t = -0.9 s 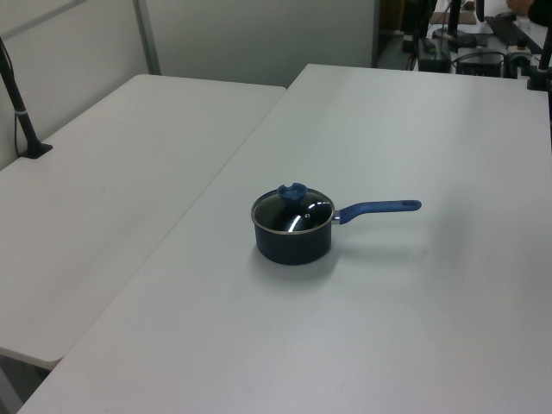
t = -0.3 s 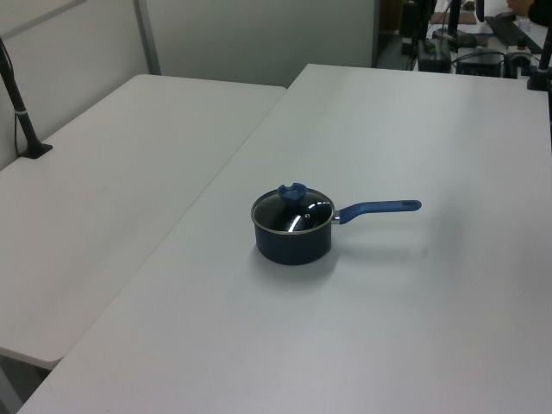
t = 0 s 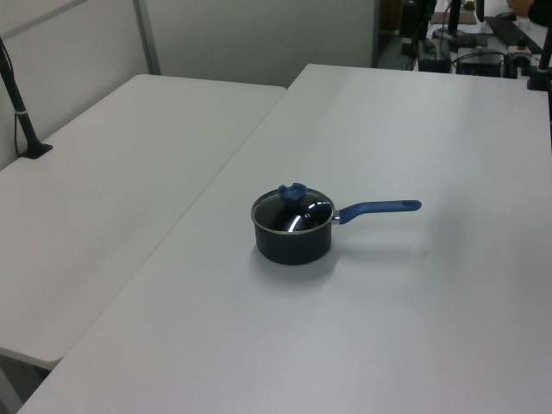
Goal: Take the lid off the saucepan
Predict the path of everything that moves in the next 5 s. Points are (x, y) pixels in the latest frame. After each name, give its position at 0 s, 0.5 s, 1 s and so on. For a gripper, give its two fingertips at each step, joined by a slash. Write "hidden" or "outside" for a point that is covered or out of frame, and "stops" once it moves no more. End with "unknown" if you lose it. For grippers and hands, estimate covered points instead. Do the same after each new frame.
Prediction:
gripper: (420, 40)/(407, 55) (420, 40)/(407, 55) (420, 41)/(407, 55) (412, 42)/(399, 57) (415, 41)/(404, 56) (407, 45)/(399, 62) (419, 50)/(407, 65) (417, 48)/(401, 62) (357, 85)/(337, 97) (333, 142)/(299, 150) (332, 178)/(294, 185)

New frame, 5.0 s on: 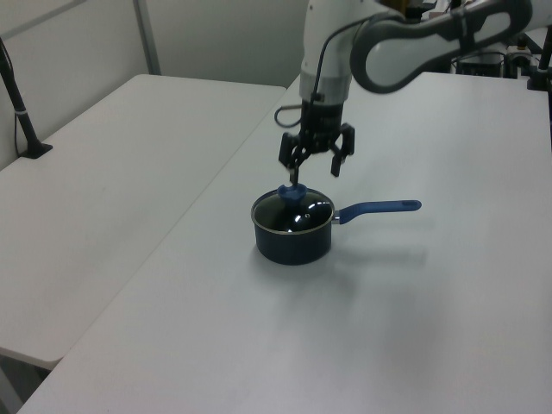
glass lid with blue knob: (292, 209) (292, 209) (293, 209) (296, 207) (302, 172) (363, 141) (408, 142) (409, 159) (401, 172) (396, 175) (396, 175)
gripper: (332, 178)/(294, 185) (310, 187)/(270, 186) (310, 193)/(272, 195) (301, 195)/(276, 197) (298, 164)/(274, 165) (361, 123)/(344, 133) (402, 133)/(391, 144) (405, 155)/(396, 166) (415, 145)/(400, 163) (407, 94)/(387, 109) (417, 38)/(393, 48)

